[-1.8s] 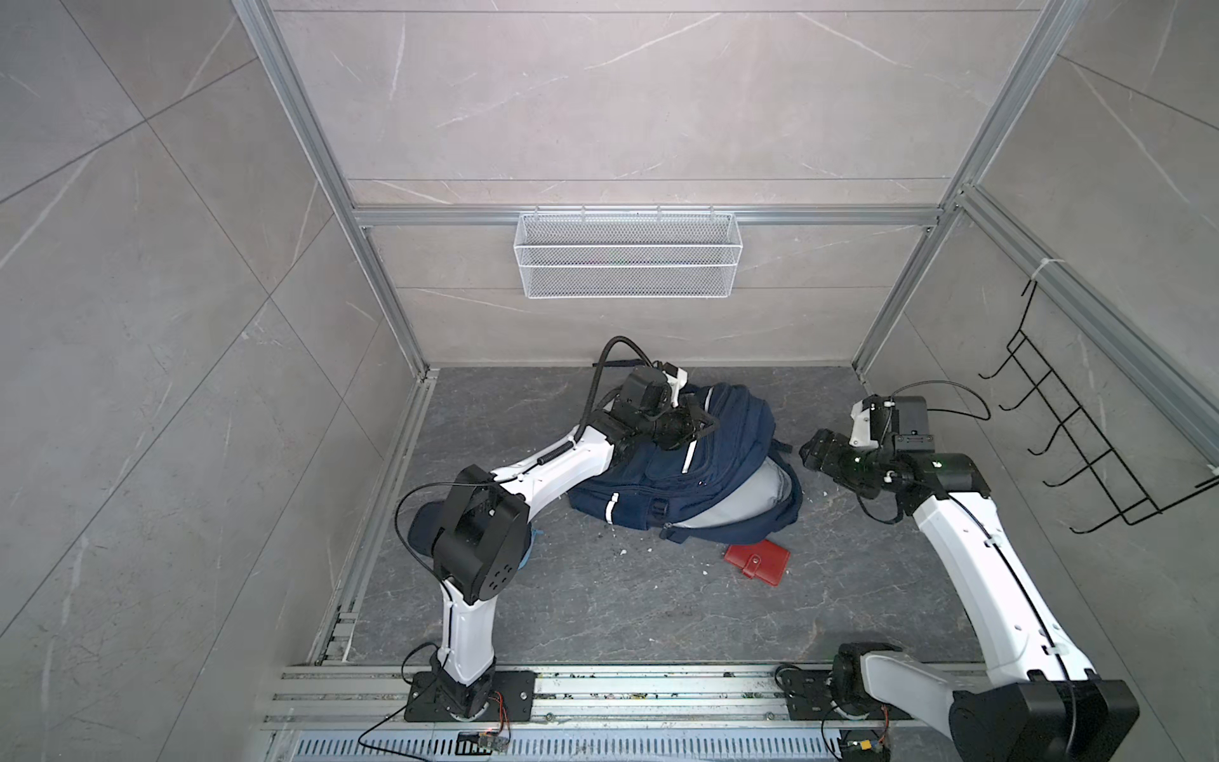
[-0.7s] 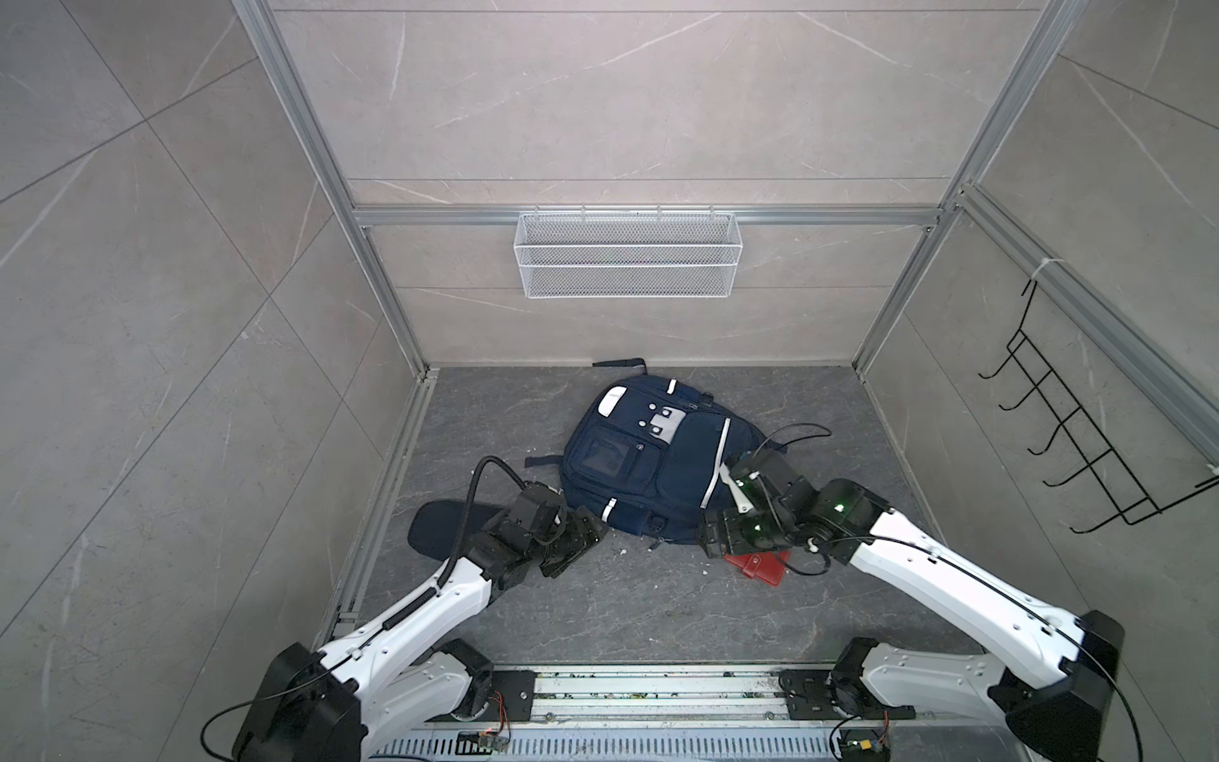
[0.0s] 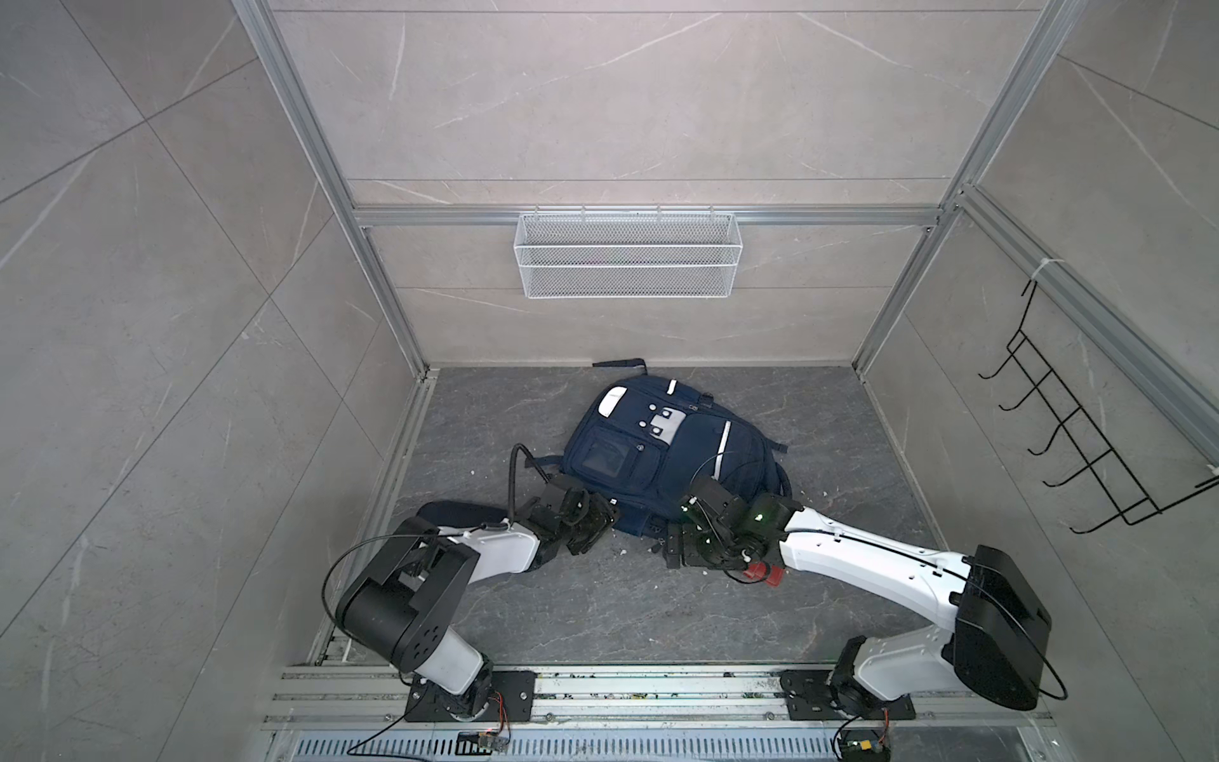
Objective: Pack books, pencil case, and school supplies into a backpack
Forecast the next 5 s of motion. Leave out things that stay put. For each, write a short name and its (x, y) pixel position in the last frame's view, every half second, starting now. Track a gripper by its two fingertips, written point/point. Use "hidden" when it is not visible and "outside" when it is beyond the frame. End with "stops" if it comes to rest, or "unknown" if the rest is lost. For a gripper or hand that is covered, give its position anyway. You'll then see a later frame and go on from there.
navy blue backpack: (674, 461) (676, 461) (688, 463) (689, 463) (691, 463) (668, 460) (642, 457) (634, 457) (625, 460) (617, 465) (610, 472)
left gripper: (615, 509)/(611, 520) (619, 511)/(615, 522) (630, 514)/(625, 526) (636, 514)/(630, 526) (638, 512)/(632, 524) (613, 501)/(609, 511) (585, 491)/(581, 502) (594, 477)/(589, 490) (610, 505)/(604, 517) (612, 521)/(606, 532) (591, 524)/(585, 536)
right gripper: (665, 539)/(668, 562) (655, 539)/(659, 562) (661, 537)/(665, 556) (676, 537)/(680, 556) (682, 537)/(686, 556) (693, 539)/(697, 558) (696, 540)/(700, 559) (668, 544)/(677, 560) (648, 550)/(658, 565) (646, 554)/(657, 572) (677, 548)/(687, 565)

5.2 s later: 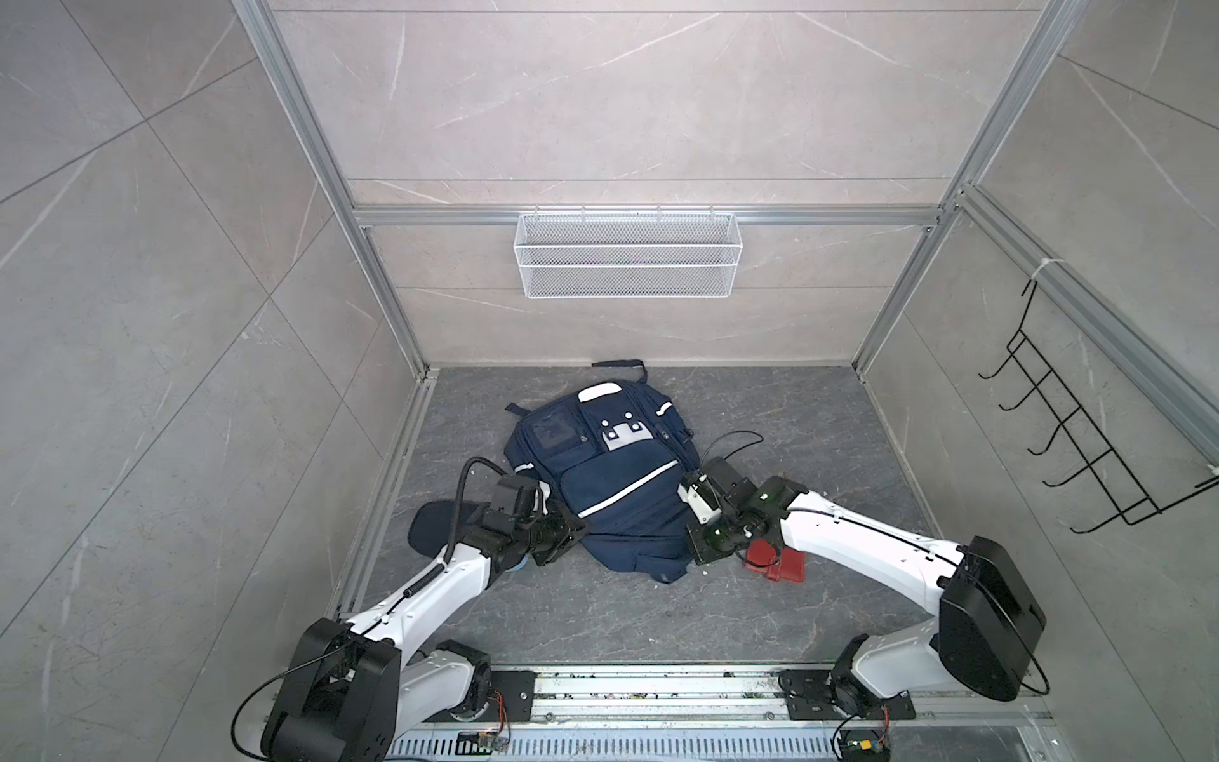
navy blue backpack: (608, 474) (611, 476) (606, 495) stops
left gripper: (583, 526)/(577, 537) (598, 490)/(592, 501) (596, 549)/(589, 560) (575, 554)/(568, 566) (565, 549)/(559, 561) (570, 545)/(565, 556) (574, 546)/(568, 557) (579, 547)/(573, 559) (599, 540)/(593, 552) (619, 532)/(613, 545) (630, 529)/(624, 542)
right gripper: (689, 545)/(699, 562) (661, 549)/(670, 564) (632, 573)/(644, 592) (661, 577)/(670, 594) (710, 531)/(718, 544) (709, 493)/(717, 504) (710, 488)/(720, 500) (706, 481)/(717, 493) (695, 469)/(704, 481) (683, 457)/(691, 470) (672, 454)/(680, 467)

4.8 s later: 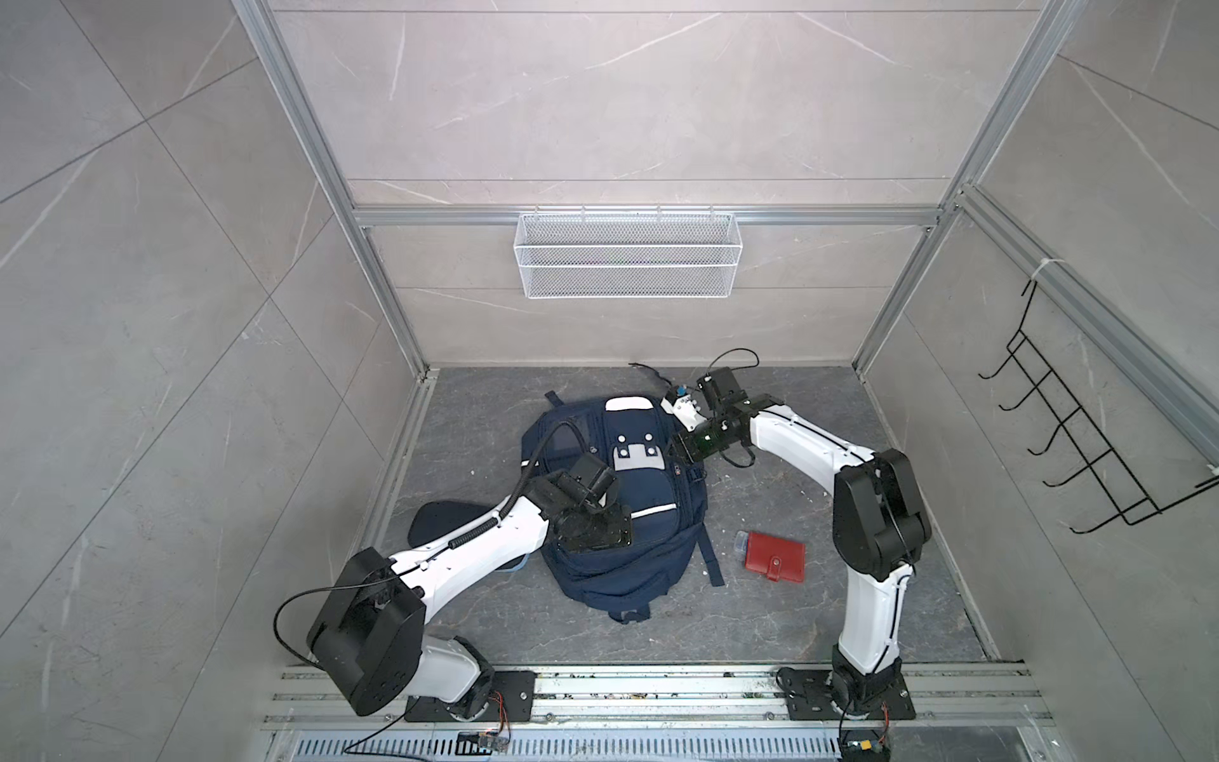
navy blue backpack: (613, 499) (613, 499) (613, 499) (613, 499) (614, 499) (616, 498) (626, 498) (641, 497) (643, 494) (636, 493) (628, 492)
right gripper: (676, 450)/(684, 463) (665, 461)/(674, 472) (676, 466)/(685, 477) (682, 465)/(691, 477) (678, 461)/(687, 472) (673, 465)/(682, 476) (686, 476)/(696, 486) (705, 500)/(715, 511) (708, 508)/(717, 520) (704, 502)/(711, 513) (700, 495)/(706, 506)

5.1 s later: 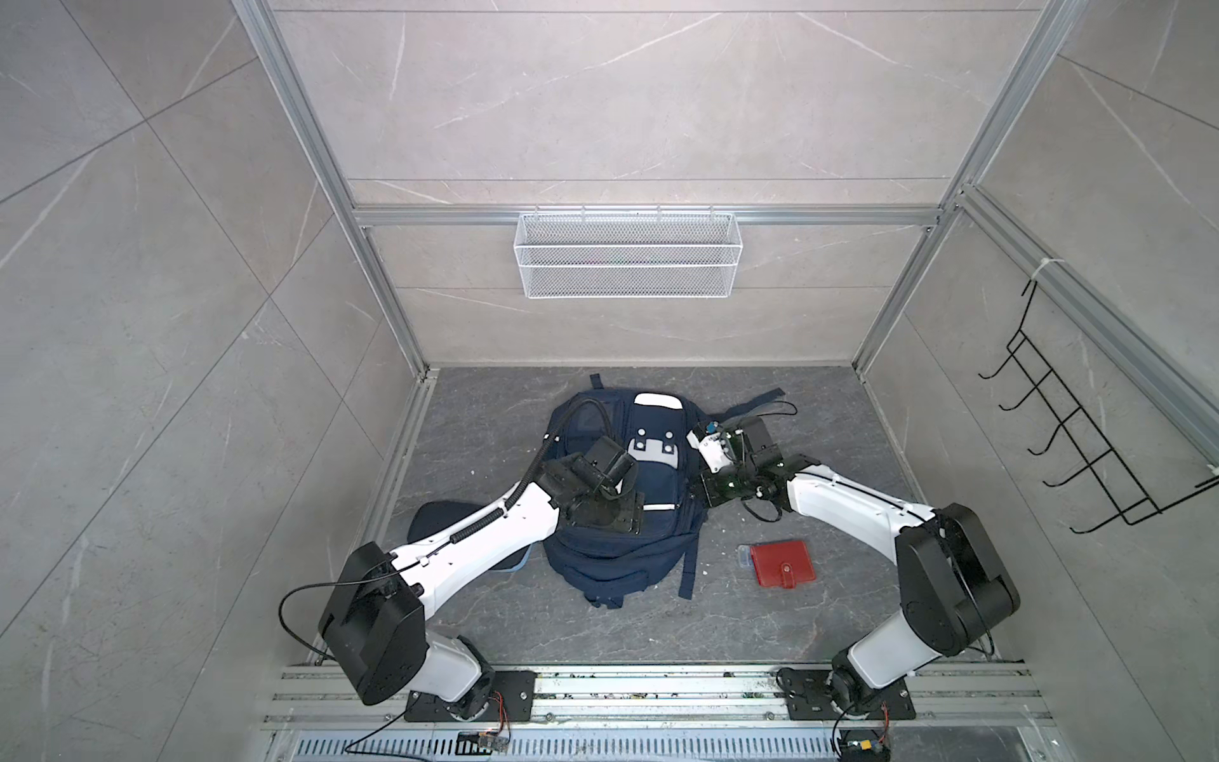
left gripper: (642, 516)/(634, 531) (648, 543)/(634, 556) (644, 551)/(630, 564) (635, 538)/(622, 549) (630, 531)/(619, 539) (627, 526)/(616, 533) (625, 523)/(614, 529) (623, 520)/(611, 526) stops
right gripper: (699, 493)/(705, 505) (697, 474)/(701, 486) (699, 453)/(705, 467) (697, 449)/(705, 460) (688, 456)/(698, 466) (686, 467)/(696, 476) (691, 470)/(700, 479) stops

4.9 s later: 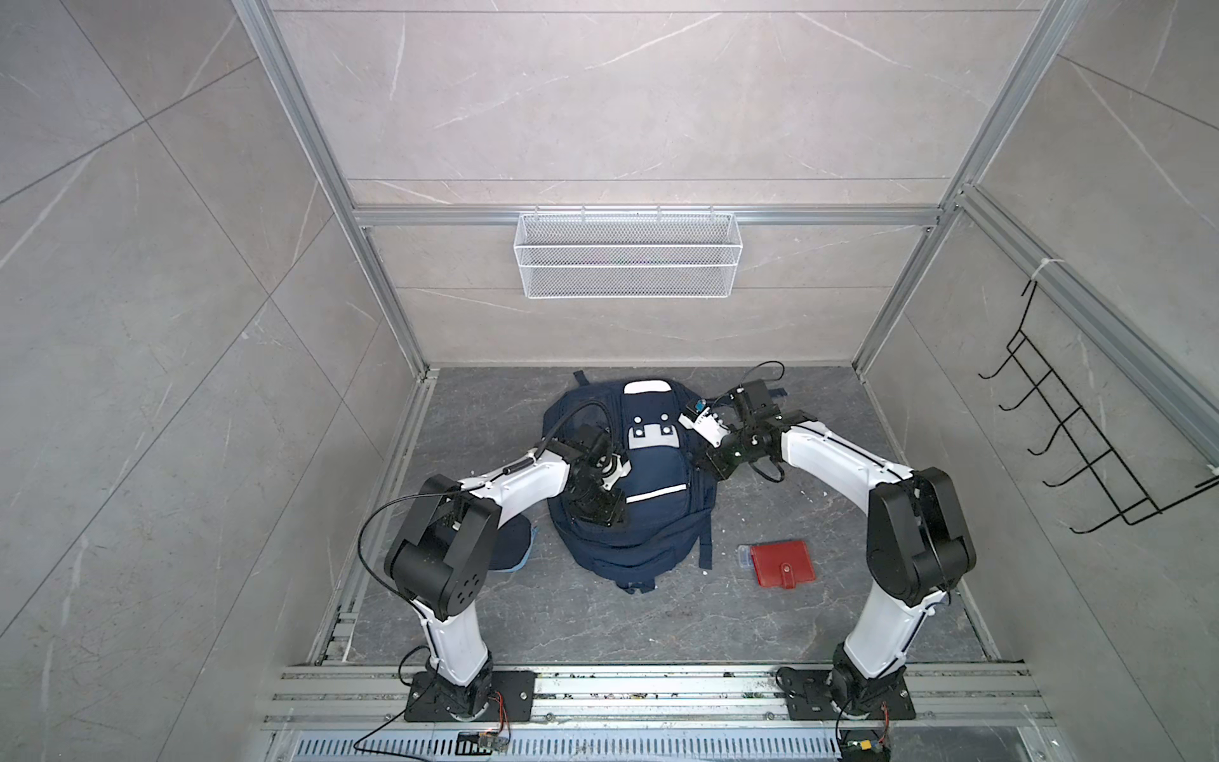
navy blue backpack: (630, 480) (637, 482) (646, 472) (646, 468) (645, 458) (644, 451) (647, 446) (644, 442) (641, 437) stops
left gripper: (623, 518)/(611, 524) (623, 500)/(613, 506) (641, 506)/(629, 515) (653, 511)/(640, 522) (650, 496)/(638, 505) (639, 453)/(629, 462) (641, 421)/(631, 430) (651, 410)/(642, 419) (653, 389)/(646, 399) (657, 378)/(651, 387) (663, 373)/(658, 382)
right gripper: (699, 465)/(709, 474) (701, 483)/(710, 493) (708, 446)/(715, 458) (705, 439)/(713, 451) (709, 436)/(717, 448) (704, 438)/(712, 450) (675, 446)/(684, 459) (684, 453)/(693, 467) (669, 478)/(678, 490) (648, 488)/(657, 500) (622, 489)/(632, 501)

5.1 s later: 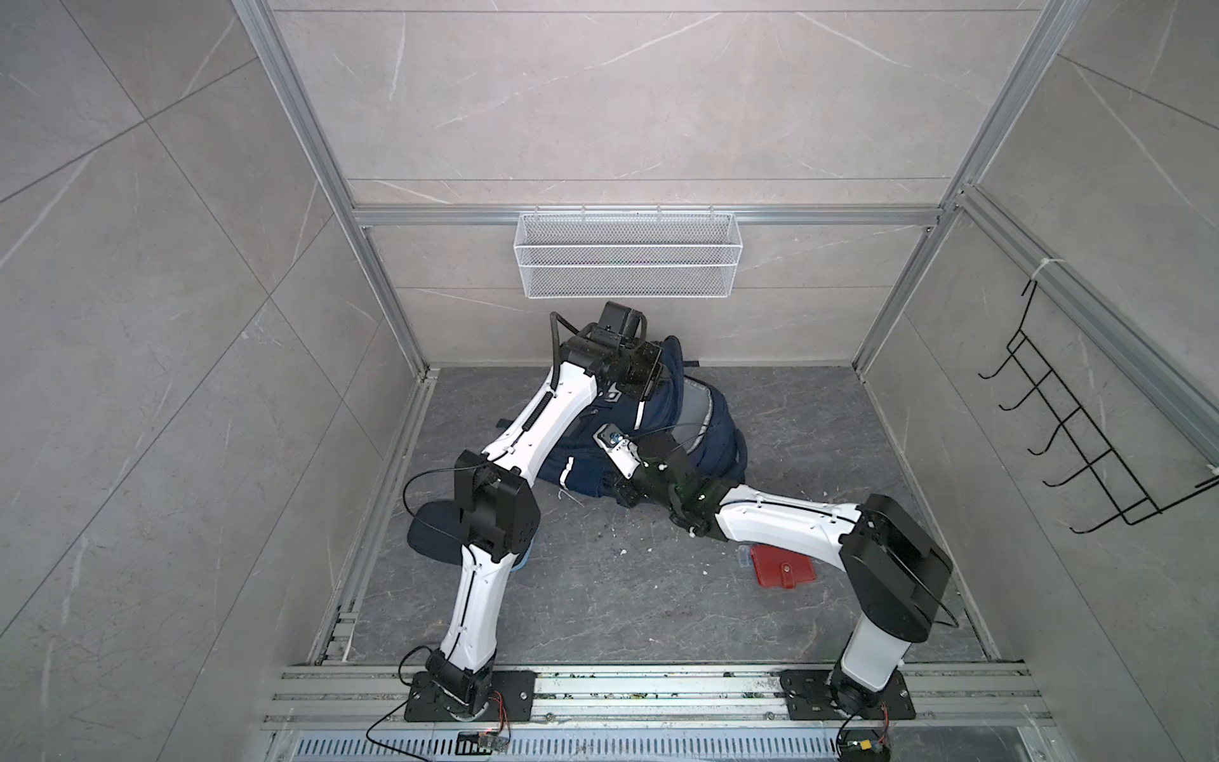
navy pencil case with light blue trim: (470, 533) (470, 533) (470, 533) (470, 533) (470, 533) (470, 533) (471, 533) (472, 527) (480, 499) (539, 459) (597, 420)
left gripper: (665, 371)/(659, 381) (665, 371)/(659, 381) (660, 376)/(654, 386) (618, 405)/(610, 418) (567, 439)/(556, 458) (516, 477)/(501, 507) (478, 520)/(459, 573) (478, 515)/(466, 561) (480, 491)/(464, 534) (531, 457)/(519, 491) (581, 424)/(575, 449)
right gripper: (617, 490)/(627, 501) (608, 493)/(617, 505) (654, 497)/(671, 521) (658, 475)/(673, 500) (651, 447)/(662, 471) (640, 427)/(649, 450) (619, 436)/(630, 461) (618, 429)/(629, 454) (624, 406)/(633, 431) (640, 400)/(648, 422) (655, 393)/(663, 413)

